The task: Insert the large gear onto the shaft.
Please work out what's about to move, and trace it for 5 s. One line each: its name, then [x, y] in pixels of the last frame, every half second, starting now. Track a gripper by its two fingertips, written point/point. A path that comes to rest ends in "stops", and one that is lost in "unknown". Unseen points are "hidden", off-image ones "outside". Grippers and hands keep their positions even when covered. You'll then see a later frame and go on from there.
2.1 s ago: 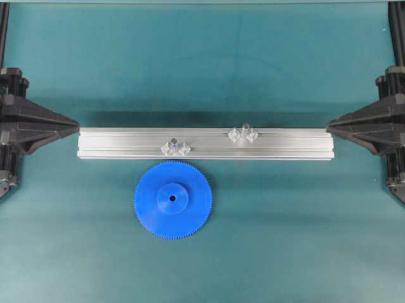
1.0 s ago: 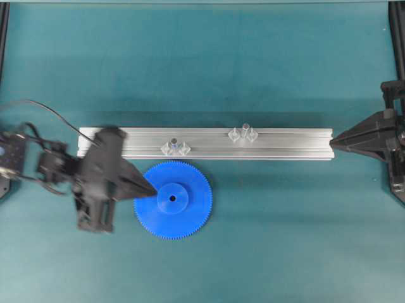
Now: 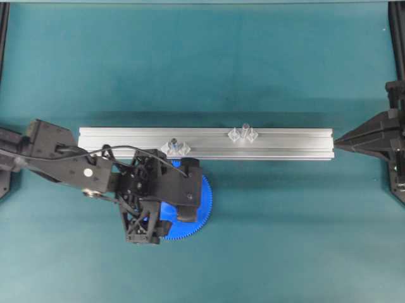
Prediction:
large blue gear: [173, 200] [173, 200] [173, 200] [173, 200] [173, 200] [176, 200] [180, 198] [195, 194] [214, 171] [233, 148] [250, 127]
robot's left gripper: [177, 185]/[172, 228] [180, 179]/[176, 221] [177, 176]/[174, 218] [177, 177]/[174, 218] [177, 178]/[175, 218] [181, 182]/[179, 216] [184, 179]/[182, 214] [198, 170]/[192, 209] [218, 137]/[211, 176] [242, 116]/[236, 154] [257, 106]/[252, 144]
robot's right gripper: [345, 145]/[344, 142] [348, 145]/[348, 142] [349, 146]/[349, 143] [349, 146]/[348, 143] [349, 146]/[348, 144] [349, 146]/[348, 144] [348, 147]/[348, 144] [349, 147]/[349, 144] [349, 146]/[349, 143] [351, 146]/[351, 143] [355, 145]/[354, 142]

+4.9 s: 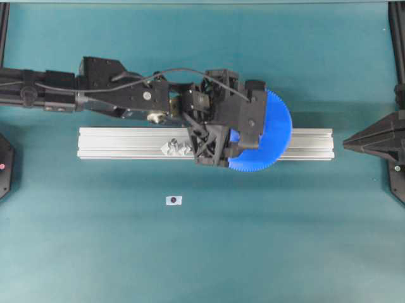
large blue gear: [249, 129] [254, 121] [251, 126] [249, 128] stops
robot's left gripper: [254, 110]/[249, 148] [261, 94]/[256, 133] [258, 107]/[253, 143] [252, 102]/[248, 137] [250, 100]/[246, 135] [248, 99]/[243, 138] [247, 100]/[242, 138] [245, 100]/[239, 140] [244, 101]/[239, 141] [264, 103]/[258, 146] [273, 87]/[270, 110]

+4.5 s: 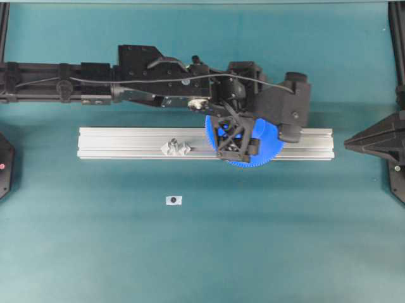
robot's left gripper: [265, 103]/[259, 146] [273, 88]/[270, 109] [260, 110]/[260, 112] [245, 123]/[244, 125] [258, 108]/[258, 110] [234, 89]/[234, 92] [214, 109]/[214, 111] [189, 117]/[189, 120] [177, 144]/[177, 147] [174, 146]/[174, 148] [175, 147]/[175, 149]

